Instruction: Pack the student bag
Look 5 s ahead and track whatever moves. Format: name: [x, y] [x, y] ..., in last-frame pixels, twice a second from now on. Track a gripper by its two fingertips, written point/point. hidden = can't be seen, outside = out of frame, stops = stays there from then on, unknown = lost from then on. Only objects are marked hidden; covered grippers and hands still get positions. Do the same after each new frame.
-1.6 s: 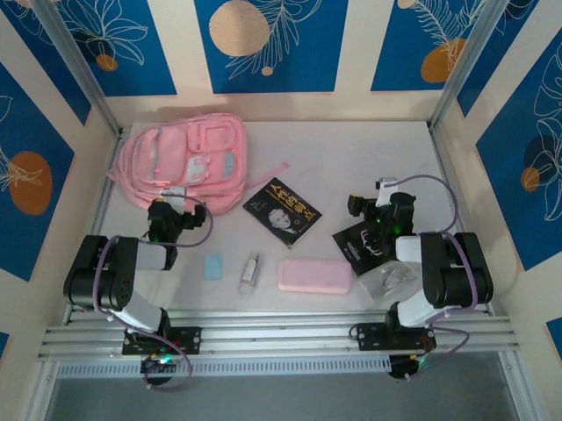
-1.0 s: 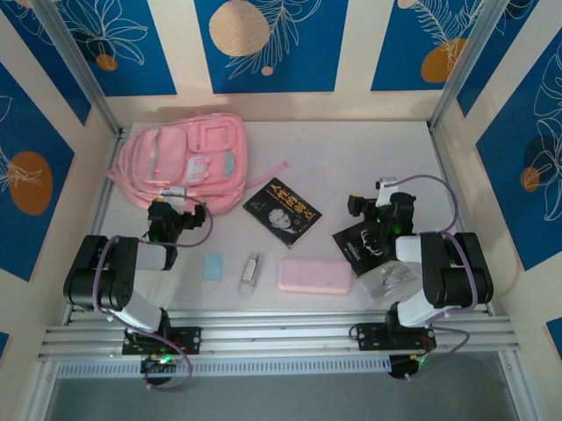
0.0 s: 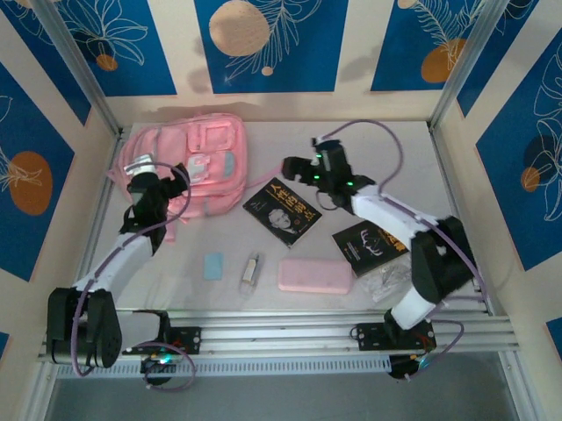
pink backpack: [182, 164] [178, 161] [175, 159] [177, 159] [177, 159] [174, 159] [173, 158] [177, 158] [202, 157] [226, 156] [232, 156]
robot's left gripper: [147, 178]/[177, 166] [173, 217]/[197, 202] [177, 224]/[200, 208] [182, 208]/[203, 191] [183, 208]/[204, 191] [181, 212]/[202, 196] [180, 213]/[202, 197] [181, 213]/[203, 197] [190, 207]/[211, 193] [217, 213]/[234, 211] [222, 211]/[235, 212]
robot's right gripper: [287, 165]/[313, 169] [232, 183]/[250, 188] [239, 175]/[239, 175] [263, 143]/[263, 143] [230, 165]/[242, 170] [224, 167]/[240, 173] [223, 166]/[238, 172] [232, 168]/[232, 169] [253, 157]/[254, 158] [283, 156]/[284, 156] [282, 155]/[282, 155]

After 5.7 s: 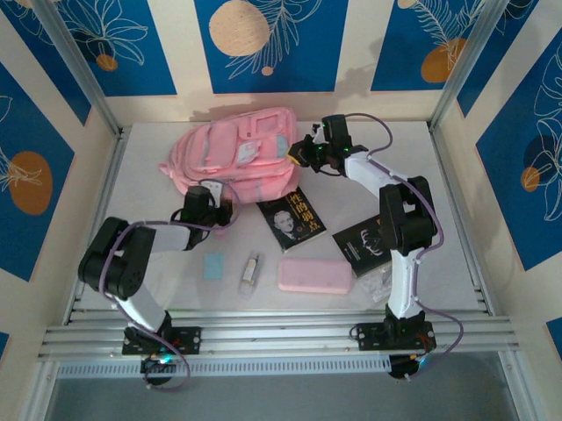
pink backpack: [234, 157] [245, 155] [253, 155] [255, 157] [258, 158] [267, 158] [256, 168] [247, 176] [254, 175] [263, 171] [259, 170]
black book with portrait: [291, 217] [292, 219] [293, 220] [293, 220] [293, 220] [293, 220] [293, 220] [293, 219] [298, 219] [304, 218] [304, 218]
robot's left gripper: [231, 205]/[231, 205] [239, 197]/[239, 197] [258, 204]/[258, 204] [264, 207]/[264, 207] [263, 212]/[263, 212] [239, 214]/[239, 214] [256, 216]/[256, 216] [286, 213]/[286, 213] [279, 218]/[279, 218] [254, 225]/[254, 225] [256, 218]/[256, 218]
robot's right gripper: [288, 153]/[289, 154] [301, 144]/[302, 144] [303, 149]/[318, 166] [276, 189]/[291, 208] [284, 193]/[284, 194] [301, 185]/[302, 185] [299, 159]/[303, 163] [301, 172]/[314, 186] [279, 200]/[280, 200] [310, 189]/[310, 190] [305, 161]/[309, 166]

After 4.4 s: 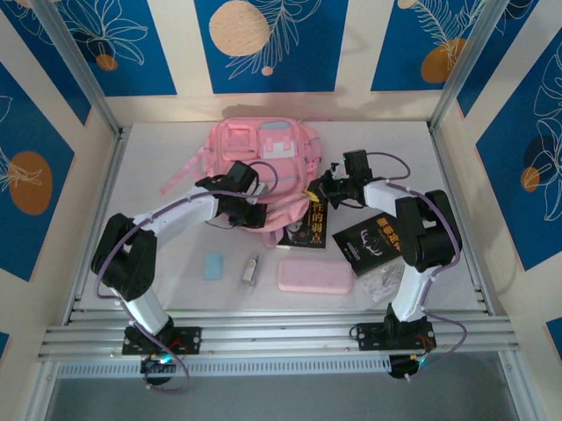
pink backpack: [263, 171] [259, 170] [255, 169] [251, 169] [247, 170] [245, 169] [243, 168] [241, 168] [240, 168] [240, 168] [234, 164]
robot's left gripper: [262, 223]/[262, 223] [249, 217]/[249, 217] [284, 210]/[284, 210] [282, 214]/[282, 214] [242, 220]/[242, 220] [206, 207]/[206, 207] [181, 192]/[191, 191] [182, 192]/[208, 185] [254, 205]/[274, 197] [278, 219]/[298, 210] [251, 210]/[273, 203]
robot's right gripper: [306, 191]/[306, 192] [308, 168]/[308, 169] [310, 158]/[323, 173] [297, 196]/[304, 203] [304, 198]/[304, 198] [296, 197]/[297, 198] [265, 203]/[268, 205] [305, 180]/[317, 191] [321, 215]/[331, 222] [316, 220]/[325, 225] [313, 216]/[319, 219]

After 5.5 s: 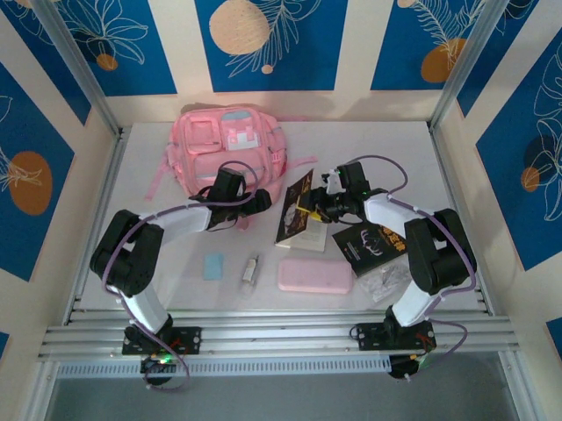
black book with portrait: [301, 215] [302, 215] [302, 215] [297, 206] [293, 197] [291, 202] [295, 203] [296, 180] [281, 150] [275, 153] [279, 157]
robot's left gripper: [244, 208]/[266, 200] [244, 208]/[266, 201] [243, 207]/[265, 199] [258, 211]/[275, 201] [274, 203]/[283, 189] [273, 205]/[279, 194] [275, 206]/[276, 205] [278, 173]/[279, 172] [264, 149]/[265, 148] [263, 156]/[264, 155] [259, 158]/[259, 157]
robot's right gripper: [297, 206]/[307, 212] [289, 203]/[303, 209] [290, 200]/[303, 204] [297, 200]/[297, 200] [291, 179]/[291, 179] [297, 199]/[298, 199] [297, 202]/[299, 204] [300, 181]/[319, 197] [278, 178]/[293, 198] [270, 169]/[275, 190] [279, 172]/[279, 174]

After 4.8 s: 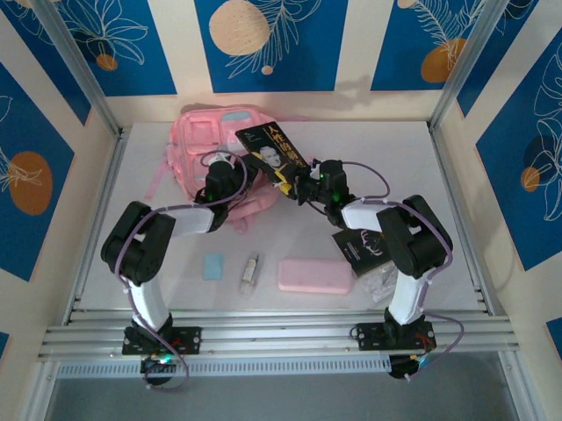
pink backpack: [227, 161] [227, 161] [227, 161] [227, 161] [227, 162] [227, 162] [232, 164] [239, 166] stops
black book with portrait: [273, 155] [287, 159] [317, 153] [325, 160] [326, 165] [328, 166] [326, 170] [321, 177] [302, 193] [284, 203] [270, 189]
robot's left gripper: [260, 157]/[261, 157] [260, 169]/[270, 156] [244, 163]/[267, 162] [246, 164]/[265, 167] [246, 175]/[266, 180] [258, 179]/[258, 179] [264, 163]/[264, 163] [265, 153]/[266, 153] [266, 147]/[266, 147] stops
robot's right gripper: [278, 171]/[279, 179] [292, 171]/[292, 174] [325, 172]/[327, 174] [331, 183]/[333, 185] [333, 185]/[334, 187] [333, 185]/[335, 187] [335, 188]/[337, 190] [335, 198]/[337, 200] [309, 214]/[312, 216] [293, 223]/[295, 225] [279, 201]/[281, 203]

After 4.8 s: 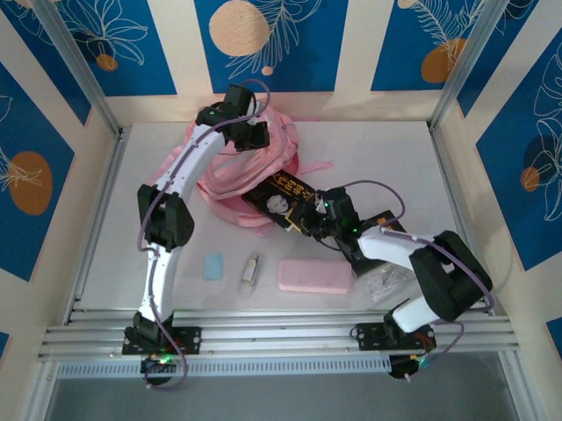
black book with portrait: [281, 199] [254, 174] hidden hidden hidden hidden hidden hidden hidden hidden hidden
black book with antler design: [374, 243] [374, 243] [374, 243] [374, 243] [374, 243] [374, 243] [374, 243] [368, 235] [361, 227] [357, 222] [351, 213]
robot's left gripper: [267, 143]/[268, 143] [268, 144]/[269, 143] [269, 142]/[270, 142] [266, 140]/[266, 140] [266, 157]/[267, 157] [260, 166]/[278, 161] [275, 189]/[293, 185] [284, 190]/[302, 187] [288, 194]/[305, 190] [296, 197]/[312, 193] [292, 195]/[307, 189]
robot's right gripper: [288, 216]/[290, 218] [258, 184]/[259, 186] [244, 179]/[251, 192] [258, 186]/[267, 202] [300, 182]/[310, 195] [393, 223]/[403, 246] [385, 239]/[395, 261] [376, 239]/[385, 257] [371, 228]/[377, 238] [367, 218]/[369, 222] [351, 190]/[351, 190]

